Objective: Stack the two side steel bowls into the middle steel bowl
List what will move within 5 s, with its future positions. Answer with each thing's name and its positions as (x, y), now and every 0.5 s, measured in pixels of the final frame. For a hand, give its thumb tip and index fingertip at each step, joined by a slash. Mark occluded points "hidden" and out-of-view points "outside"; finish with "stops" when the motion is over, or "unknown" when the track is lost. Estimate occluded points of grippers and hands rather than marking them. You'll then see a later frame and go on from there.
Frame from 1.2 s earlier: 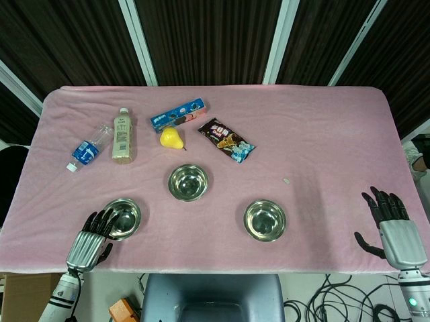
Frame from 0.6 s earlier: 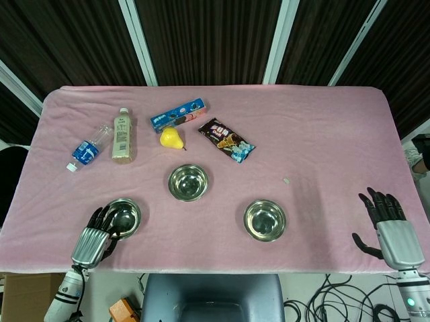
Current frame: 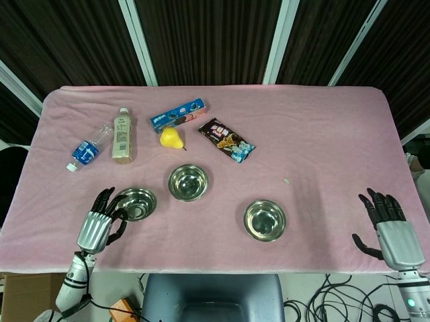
steel bowl: (135, 205) (170, 183) (186, 181) stops
steel bowl: (265, 220) (265, 220) (265, 220) (265, 220) (265, 220) (270, 217) (272, 202) (231, 169) (190, 176) (188, 182) (187, 182)
left robot hand: (125, 220)/(126, 196) (158, 198)/(160, 173) (169, 199)/(173, 172) (134, 218)/(141, 187) (87, 239)/(90, 207) (84, 245)/(86, 213) (81, 245)/(82, 214) (78, 244)/(77, 213) (73, 243)/(72, 212) (74, 243)/(73, 211) (69, 245)/(69, 213)
right robot hand: (353, 235)/(359, 195) (357, 233)/(364, 193) (356, 234)/(363, 193) (335, 236)/(334, 197) (293, 240)/(282, 205) (271, 238)/(259, 203) (259, 216)/(249, 180) (215, 183)/(204, 147) (172, 186)/(161, 156) (188, 201)/(170, 169) (273, 219)/(268, 180)

